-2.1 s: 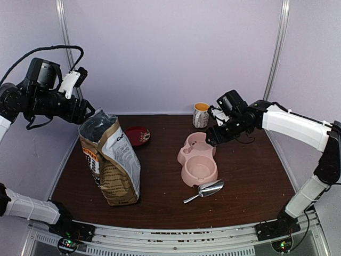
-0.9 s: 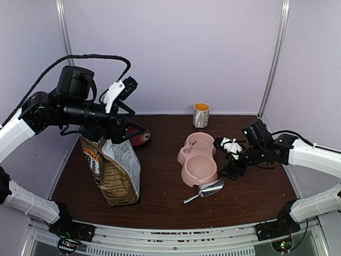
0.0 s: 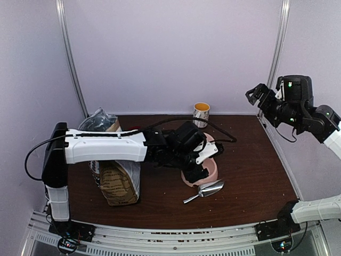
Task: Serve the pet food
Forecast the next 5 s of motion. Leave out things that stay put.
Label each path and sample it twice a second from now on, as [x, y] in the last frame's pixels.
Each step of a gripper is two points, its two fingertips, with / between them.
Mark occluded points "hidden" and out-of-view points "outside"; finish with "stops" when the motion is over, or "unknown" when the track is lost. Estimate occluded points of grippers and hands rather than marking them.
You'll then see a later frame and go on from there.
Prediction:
metal scoop: [207, 190] [207, 190] [207, 190] [207, 190] [204, 189] [199, 177] [186, 144] [177, 116] [174, 103] [167, 104] [165, 118]
robot's left gripper: [200, 162]/[206, 176] [210, 169]/[216, 183] [209, 177]/[213, 191] [207, 175]/[210, 183] [209, 179]/[209, 179] [209, 175]/[209, 176] [193, 132]/[193, 132] [171, 105]/[172, 105] [162, 95]/[162, 95] [151, 102]/[151, 101] [151, 118]/[151, 118]
robot's right gripper: [247, 93]/[264, 110] [267, 89]/[280, 112] [274, 87]/[287, 112] [280, 88]/[290, 114] [287, 85]/[296, 112] [283, 93]/[295, 116] [267, 101]/[284, 116] [228, 111]/[247, 114] [208, 129]/[227, 119] [195, 145]/[211, 126] [185, 147]/[198, 126]

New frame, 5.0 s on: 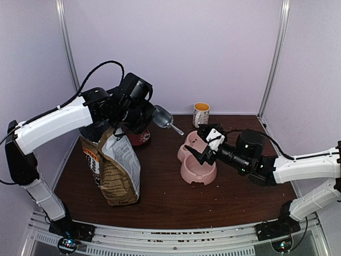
robot's right gripper: [185, 147]/[199, 126] [184, 144]/[196, 124] [178, 135]/[186, 121] [173, 132]/[178, 123] [174, 132]/[179, 125] [173, 131]/[177, 124] [172, 131]/[176, 126] stops

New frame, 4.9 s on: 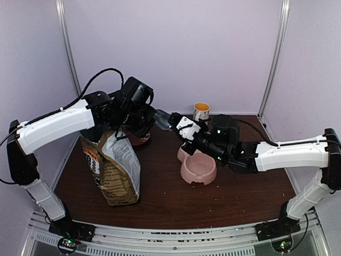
metal scoop: [165, 121] [169, 119] [174, 117] [178, 116] [181, 118] [183, 121] [186, 123] [190, 128] [193, 129] [193, 128] [188, 128]
brown and white dog food bag: [110, 159] [110, 159] [110, 159] [110, 159] [110, 159] [110, 159] [110, 159] [111, 159] [104, 159] [81, 158] [68, 159]
robot's left gripper: [154, 124]/[154, 123] [154, 125]/[154, 124] [151, 126]/[157, 118] [135, 111]/[156, 98] [109, 86]/[135, 88] [65, 104]/[87, 107] [74, 127]/[89, 127] [85, 134]/[91, 133] [82, 130]/[82, 130] [62, 120]/[62, 120] [45, 117]/[45, 117]
robot's right gripper: [172, 129]/[174, 125] [172, 128]/[173, 127] [176, 126]/[177, 125] [189, 121]/[190, 120] [196, 120]/[197, 120] [196, 125]/[197, 124] [194, 130]/[195, 129] [197, 135]/[198, 134] [202, 135]/[203, 134] [202, 134]/[203, 133] [198, 135]/[199, 134]

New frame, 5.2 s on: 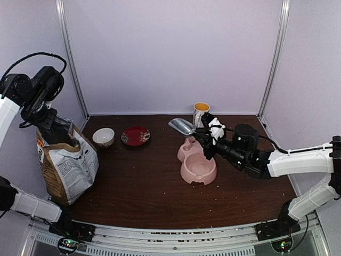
metal scoop: [185, 127] [183, 129] [186, 133] [194, 138] [214, 144] [206, 152] [183, 165] [164, 170] [160, 171] [157, 171] [154, 171]
brown and white dog food bag: [67, 161] [62, 159] [67, 161] [80, 165] [118, 174] [116, 172] [115, 173] [113, 175] stops
robot's left gripper: [42, 121]/[43, 121] [45, 125]/[45, 125] [59, 128]/[59, 128] [85, 132]/[85, 132] [152, 164]/[152, 164] [150, 159]/[150, 159] [150, 163]/[150, 163] [149, 164]/[149, 164] [146, 159]/[146, 160] [146, 160]/[147, 160] [144, 158]/[145, 158]
robot's right gripper: [194, 134]/[195, 133] [192, 134]/[193, 133] [195, 138]/[195, 137] [202, 143]/[203, 142] [221, 151]/[221, 150] [214, 156]/[215, 156] [191, 176]/[192, 175] [172, 170]/[172, 169] [167, 172]/[168, 171] [168, 171]/[168, 170] [164, 170]/[164, 169]

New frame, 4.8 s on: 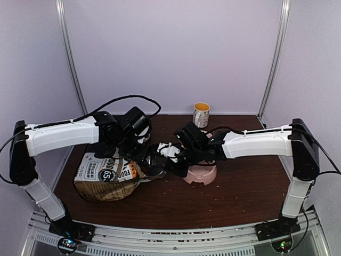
metal scoop: [155, 171] [151, 171] [147, 170] [144, 171] [147, 170] [150, 165] [153, 158] [154, 159] [159, 159] [167, 155] [176, 143]
robot's left gripper: [145, 158]/[145, 158] [145, 159]/[145, 159] [145, 159]/[145, 159] [145, 160]/[145, 160] [144, 160]/[144, 160] [142, 158]/[143, 158] [142, 157]/[142, 157] [141, 156]/[142, 156] [140, 154]/[140, 154] [139, 152]/[139, 152] [139, 152]/[139, 152]
robot's right gripper: [165, 170]/[165, 169] [161, 171]/[161, 170] [155, 172]/[155, 171] [154, 173]/[154, 172] [157, 173]/[157, 172] [157, 167]/[158, 166] [161, 161]/[162, 160] [164, 162]/[165, 160] [169, 163]/[170, 162] [177, 161]/[178, 160] [186, 150]/[187, 149]

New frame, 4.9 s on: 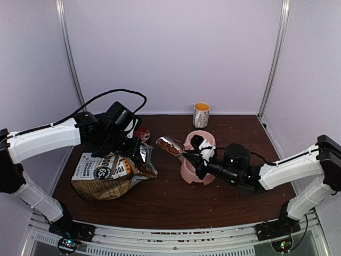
metal scoop: [174, 147] [187, 117] [200, 115] [209, 117] [208, 127] [204, 147] [210, 164] [212, 162] [214, 163] [217, 161] [217, 163]
robot's right gripper: [184, 153]/[185, 152] [196, 125]/[197, 124] [205, 122]/[206, 122] [215, 124]/[216, 124] [216, 133]/[217, 133] [211, 152]/[212, 151] [216, 166]/[217, 166] [218, 164]/[219, 163] [220, 163]/[221, 162] [223, 162]/[224, 162] [223, 164]/[224, 163]

